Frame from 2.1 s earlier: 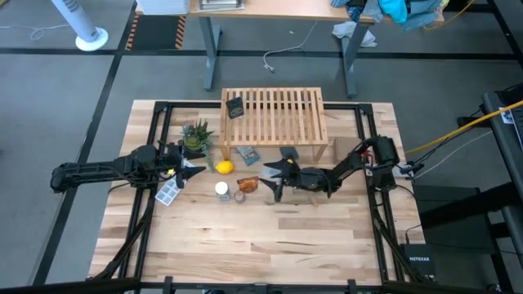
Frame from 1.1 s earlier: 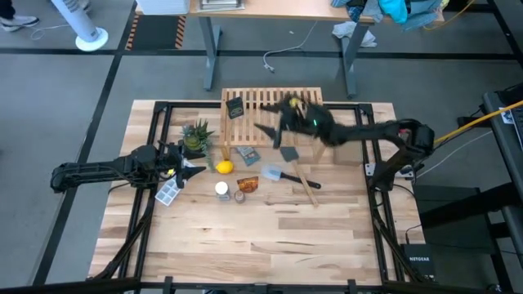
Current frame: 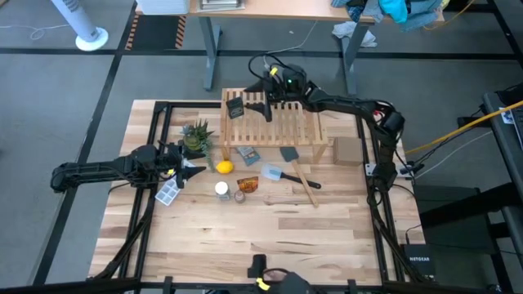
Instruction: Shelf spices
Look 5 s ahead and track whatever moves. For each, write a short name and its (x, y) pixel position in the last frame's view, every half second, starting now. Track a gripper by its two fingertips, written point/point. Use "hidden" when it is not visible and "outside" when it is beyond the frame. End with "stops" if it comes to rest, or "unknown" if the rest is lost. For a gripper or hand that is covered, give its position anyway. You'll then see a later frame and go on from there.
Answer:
black spice tin: (235, 108) (235, 108) (234, 108) (234, 111) (240, 112) (265, 128) (277, 169) (272, 197) (264, 205) stops
robot's right gripper: (244, 105)/(244, 91) (238, 108)/(238, 95) (237, 109)/(236, 99) (235, 111)/(235, 106) (243, 111)/(242, 106) (267, 129)/(268, 123) (282, 176)/(283, 169) (274, 200)/(275, 194) (265, 207)/(267, 200) (264, 209)/(267, 196) (271, 206)/(274, 189)

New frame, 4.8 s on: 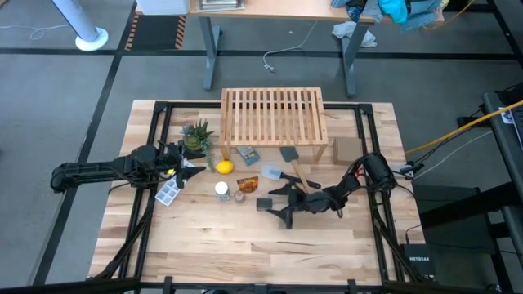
robot's left gripper: (206, 156)/(206, 168) (206, 156)/(206, 168) (206, 156)/(206, 168) (206, 156)/(206, 168) (206, 158)/(207, 169) (209, 173)/(209, 184) (212, 184)/(209, 196) (215, 184)/(212, 196) (220, 185)/(218, 198) (233, 190)/(231, 203) (237, 192)/(234, 203)
robot's right gripper: (266, 210)/(268, 193) (281, 201)/(283, 183) (320, 195)/(320, 174) (327, 206)/(323, 181) (328, 195)/(327, 170) (327, 192)/(327, 168) (327, 192)/(327, 168) (327, 193)/(327, 168) (327, 193)/(327, 168) (325, 195)/(325, 171) (321, 200)/(321, 176)

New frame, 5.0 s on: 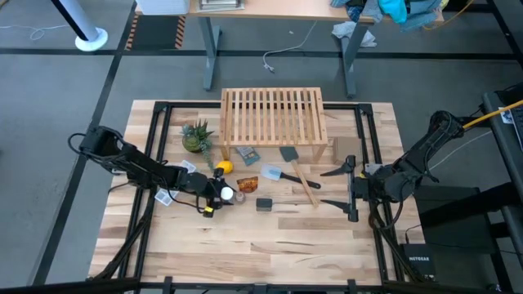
white-capped spice jar: (229, 195) (228, 193) (222, 176) (226, 145) (233, 122) (235, 112) stops
robot's left gripper: (237, 192)/(234, 203) (236, 191)/(235, 200) (231, 172)/(230, 184) (236, 138)/(236, 150) (241, 114)/(241, 124) (242, 105)/(242, 114) (239, 106)/(240, 114) (243, 105)/(244, 118) (237, 93)/(239, 108) (223, 145)/(220, 159) (227, 164)/(226, 179)

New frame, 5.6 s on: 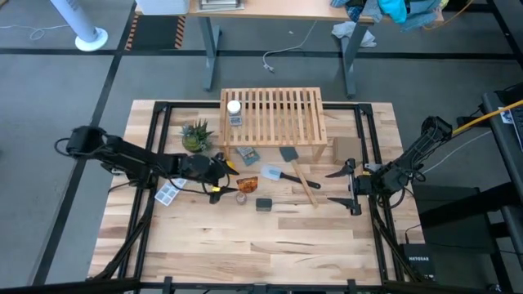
orange spice packet: (248, 185) (248, 185) (249, 187) (249, 188) (249, 188) (250, 187) (250, 186) (251, 188) (253, 188) (257, 174) (258, 145)
robot's left gripper: (239, 175)/(239, 189) (244, 178)/(244, 186) (247, 179)/(247, 179) (249, 178)/(249, 178) (245, 175)/(244, 178) (242, 173)/(241, 183) (244, 171)/(243, 182) (252, 178)/(251, 187) (252, 188)/(251, 189) (259, 177)/(259, 177) (259, 141)/(259, 141)

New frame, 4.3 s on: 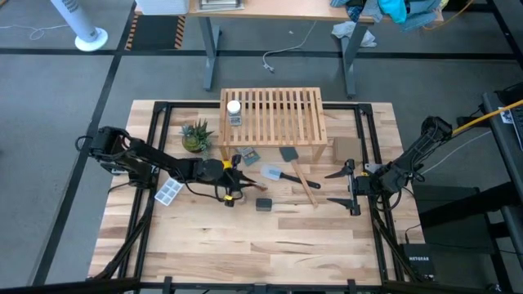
orange spice packet: (257, 185) (258, 157) (259, 128) (255, 130) stops
robot's left gripper: (256, 183)/(256, 183) (260, 158)/(260, 158) (255, 124)/(255, 124) (248, 126)/(248, 126) (250, 128)/(250, 128) (251, 126)/(251, 128) (251, 121)/(252, 129) (255, 113)/(257, 120) (251, 102)/(253, 110) (200, 132)/(201, 140) (215, 167)/(215, 174)
robot's right gripper: (327, 199)/(325, 178) (327, 199)/(325, 178) (327, 199)/(325, 178) (327, 199)/(325, 178) (327, 199)/(325, 178) (327, 199)/(325, 178) (327, 199)/(325, 178) (327, 199)/(325, 178) (328, 202)/(325, 181) (332, 210)/(325, 190) (330, 199)/(325, 180)

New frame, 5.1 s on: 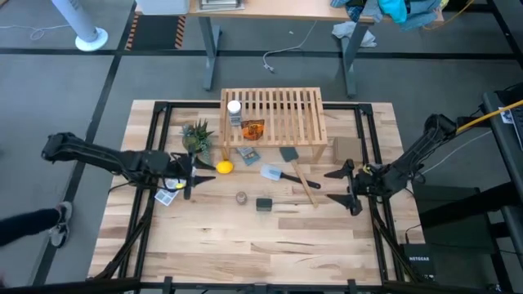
black spice tin: (264, 204) (264, 204) (264, 204) (264, 204) (264, 203) (269, 183) (279, 146) (281, 127) (277, 125) stops
robot's right gripper: (327, 196)/(324, 177) (302, 199)/(305, 181) (269, 208)/(273, 190) (262, 213)/(266, 196) (262, 206)/(263, 200) (265, 188)/(267, 182) (276, 145)/(278, 138) (282, 125)/(283, 119) (275, 126)/(276, 120) (274, 129)/(278, 115) (273, 121)/(278, 105)

